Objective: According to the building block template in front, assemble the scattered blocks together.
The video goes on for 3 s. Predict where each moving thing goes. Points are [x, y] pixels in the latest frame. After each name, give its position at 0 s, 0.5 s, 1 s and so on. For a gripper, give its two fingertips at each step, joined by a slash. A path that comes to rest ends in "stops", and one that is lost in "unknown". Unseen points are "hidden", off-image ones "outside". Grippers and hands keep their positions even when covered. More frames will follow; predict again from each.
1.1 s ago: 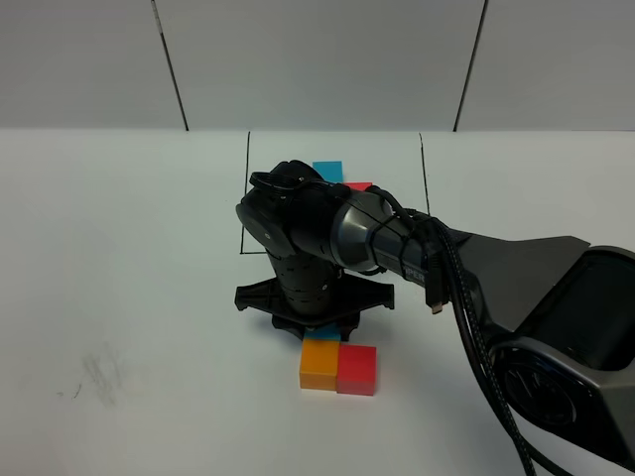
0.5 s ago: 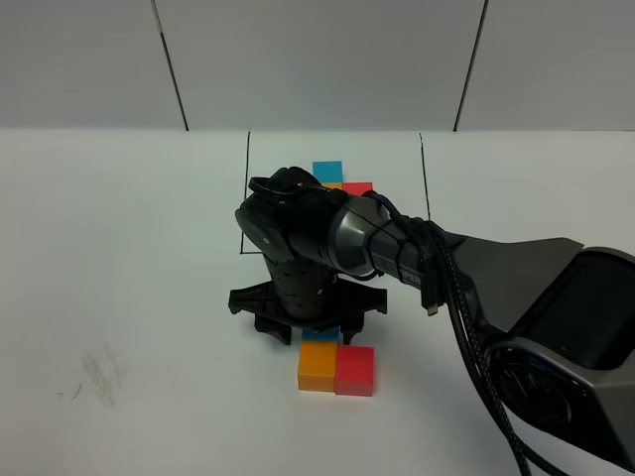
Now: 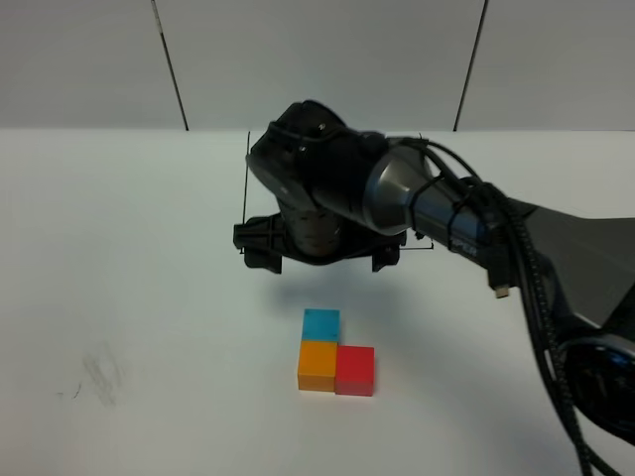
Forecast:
black robot gripper: [276, 273]/[377, 271] [363, 125]/[464, 115] outside outside outside outside outside

